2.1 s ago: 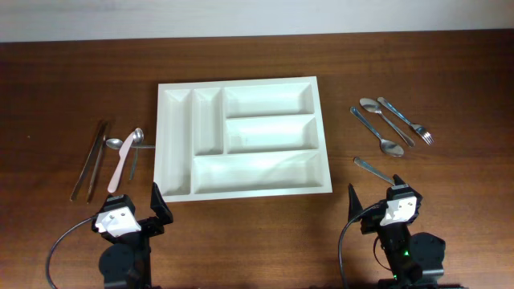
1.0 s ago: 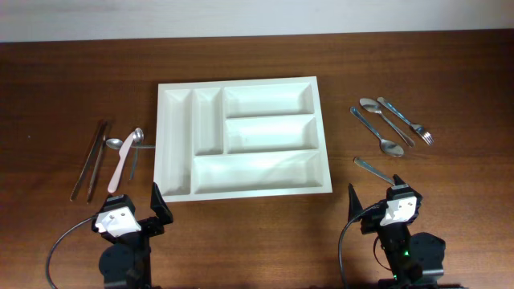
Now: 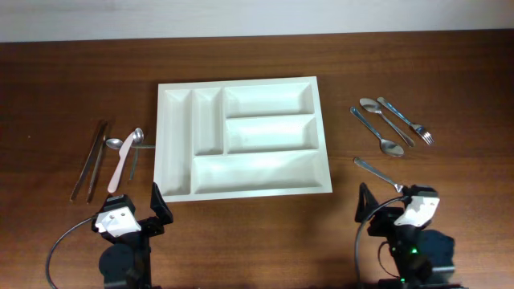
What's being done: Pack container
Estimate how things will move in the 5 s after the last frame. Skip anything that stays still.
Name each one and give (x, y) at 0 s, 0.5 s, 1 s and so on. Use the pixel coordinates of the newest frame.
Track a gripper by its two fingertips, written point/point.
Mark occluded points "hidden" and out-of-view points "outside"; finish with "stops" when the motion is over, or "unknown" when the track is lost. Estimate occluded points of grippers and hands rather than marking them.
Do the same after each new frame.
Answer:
robot's right gripper: (364, 184)/(403, 188) (383, 156)/(431, 164) (379, 133)/(425, 138) (408, 126)/(439, 149) (394, 134)/(411, 162) (380, 147)/(398, 172) (395, 150)/(409, 173) (389, 144)/(399, 161) (387, 147)/(394, 159) (386, 150)/(392, 160) (391, 150)/(396, 157)

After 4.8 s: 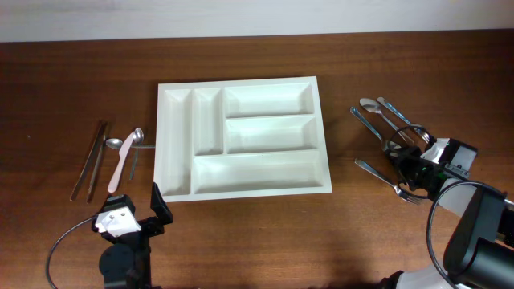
large metal spoon: (378, 133) (378, 133) (378, 133) (376, 132) (342, 130) (308, 127) (284, 134) (276, 139) stops
robot's right gripper: (387, 152)/(392, 160) (394, 148)/(398, 156) (395, 153)/(396, 154) (392, 150)/(392, 150) (361, 112)/(361, 112) (343, 119)/(343, 119) (318, 135)/(322, 136) (309, 131)/(334, 135) (358, 115)/(389, 118) (372, 121)/(407, 117) (365, 125)/(399, 122)

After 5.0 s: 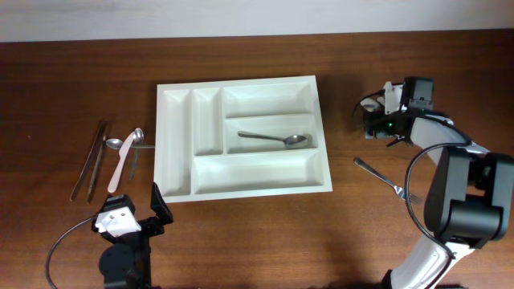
large metal spoon: (385, 120) (382, 121) (374, 126) (371, 127) (373, 120) (376, 107) (377, 102) (377, 102) (377, 102) (374, 104) (367, 108)
robot's right gripper: (365, 125)/(399, 122) (360, 123)/(384, 122) (364, 126)/(374, 127) (368, 127)/(369, 127) (369, 125)/(369, 125) (379, 82)/(379, 82) (369, 90)/(388, 88) (360, 98)/(384, 93) (357, 101)/(381, 95) (346, 106)/(369, 99) (349, 111)/(363, 107)

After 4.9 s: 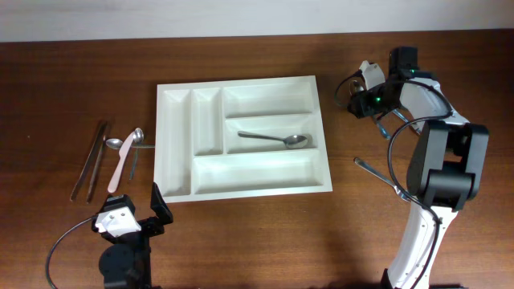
large metal spoon: (369, 108) (362, 111) (359, 114) (358, 114) (358, 114) (356, 112) (355, 104) (354, 99) (354, 99) (354, 99) (348, 98)
robot's right gripper: (348, 110)/(364, 106) (352, 115)/(358, 113) (355, 115)/(355, 115) (355, 115)/(355, 115) (355, 114)/(355, 114) (354, 111)/(354, 111) (358, 88)/(358, 88) (350, 85)/(367, 82) (344, 78)/(366, 75) (336, 79)/(355, 77) (340, 80)/(350, 79)

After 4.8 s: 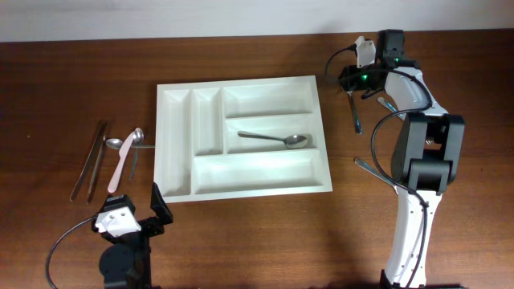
large metal spoon: (352, 100) (341, 95) (335, 92) (335, 93) (334, 95) (352, 96) (359, 83) (345, 81) (320, 120) (300, 127) (278, 131)
robot's right gripper: (339, 80)/(351, 78) (341, 81)/(348, 81) (340, 80)/(348, 79) (341, 74)/(343, 74) (341, 73)/(341, 73) (366, 76)/(366, 76) (363, 53)/(363, 53) (340, 55)/(340, 56) (301, 100)/(301, 100) (273, 102)/(273, 102) (247, 115)/(247, 115)

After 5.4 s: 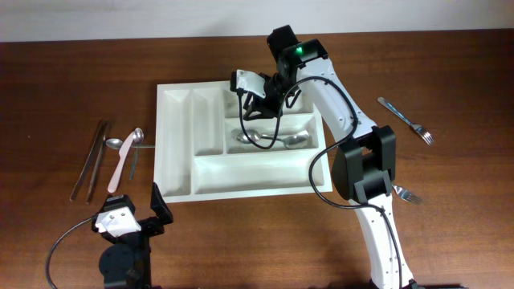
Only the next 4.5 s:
robot's right gripper: (245, 119)/(245, 109) (249, 86)/(253, 78) (361, 71)/(381, 66) (402, 100)/(430, 95) (393, 124)/(420, 119) (406, 121)/(432, 117) (404, 133)/(428, 131) (410, 133)/(421, 132) (410, 133)/(415, 132) (407, 131)/(412, 131)

